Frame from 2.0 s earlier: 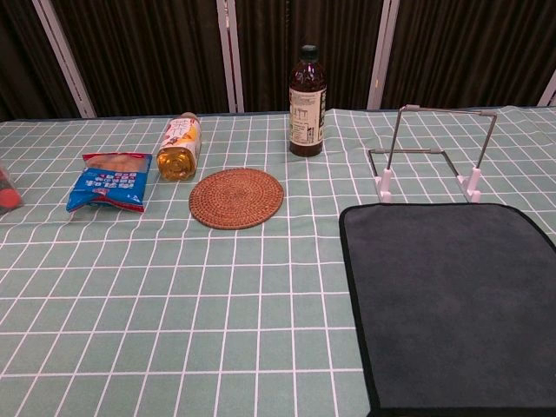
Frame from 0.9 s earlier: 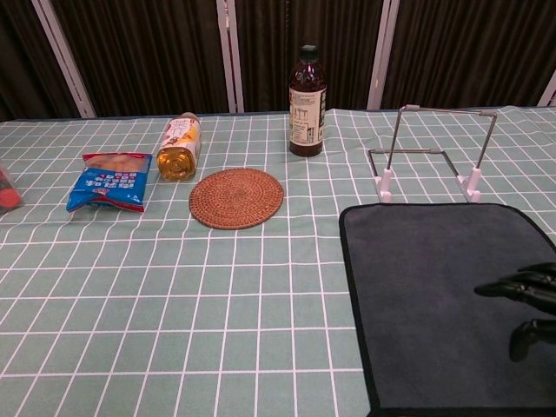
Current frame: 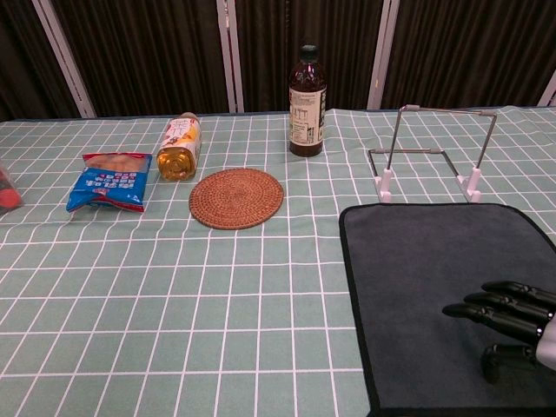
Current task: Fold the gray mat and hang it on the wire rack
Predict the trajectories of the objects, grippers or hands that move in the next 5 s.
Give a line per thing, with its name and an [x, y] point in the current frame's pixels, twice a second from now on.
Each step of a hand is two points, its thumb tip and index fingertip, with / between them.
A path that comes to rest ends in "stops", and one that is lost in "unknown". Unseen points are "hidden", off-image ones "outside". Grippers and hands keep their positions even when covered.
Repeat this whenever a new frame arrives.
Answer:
gray and blue mat: [466, 306] [466, 306] [466, 306] [467, 308] [463, 304] [458, 278] [455, 261] [452, 251] [451, 246] stops
five-fingered robot hand: [539, 415]/[491, 381] [535, 415]/[491, 379] [535, 408]/[501, 382] [526, 398]/[516, 389] [511, 365]/[500, 360] [477, 285]/[469, 280] [451, 234]/[444, 227] [439, 216]/[431, 208] [436, 210]/[429, 202] [438, 207]/[430, 200] [440, 207]/[433, 200]

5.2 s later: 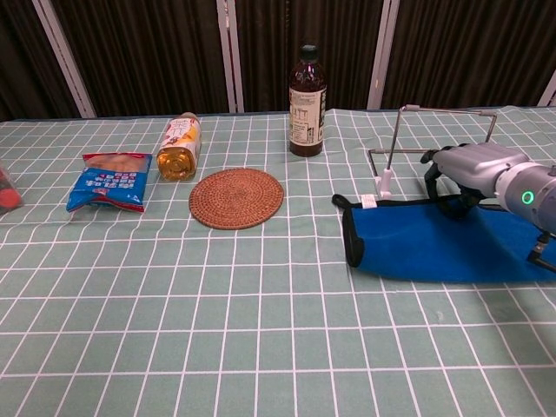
five-fingered robot hand: [440, 207]/[434, 200] [449, 220]/[426, 180] [500, 236]/[465, 192] [453, 239]/[402, 201] [394, 245]/[338, 214] [383, 253]/[336, 228] [378, 256]/[333, 236] [374, 256]/[335, 241] [375, 256]/[348, 245] [377, 255]/[358, 246] [383, 253]/[366, 244]

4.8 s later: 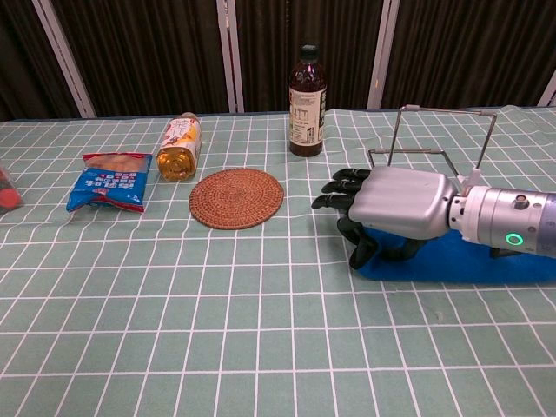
gray and blue mat: [455, 242] [456, 242] [447, 218] [431, 163] [466, 93] [493, 94] [478, 95] [493, 87] [532, 108] [503, 120] [464, 114]
five-fingered robot hand: [381, 254]/[362, 244] [386, 252]/[371, 243] [394, 202]/[381, 187] [423, 97]/[414, 69] [485, 15]/[477, 9] [513, 0]/[504, 0] [494, 27]/[491, 4] [514, 20]/[512, 0] [548, 23]/[548, 3] [507, 47]/[509, 17] [473, 42]/[475, 16]

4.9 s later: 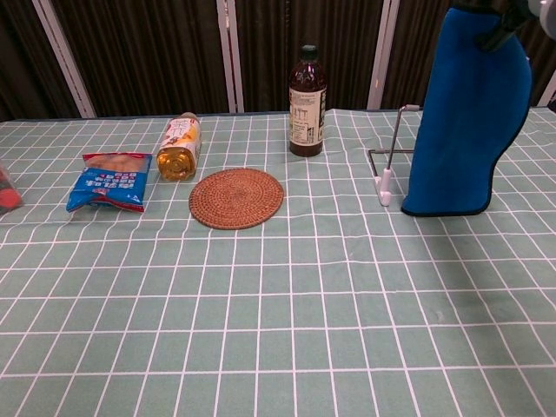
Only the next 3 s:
gray and blue mat: [467, 115] [455, 109] [450, 100] [446, 96] [442, 111] [444, 138] [442, 145]
five-fingered robot hand: [478, 43]/[480, 17] [454, 36]/[457, 11] [448, 26]/[450, 4] [435, 25]/[436, 4] [427, 48]/[425, 27] [414, 71]/[422, 31] [422, 50]/[432, 6]

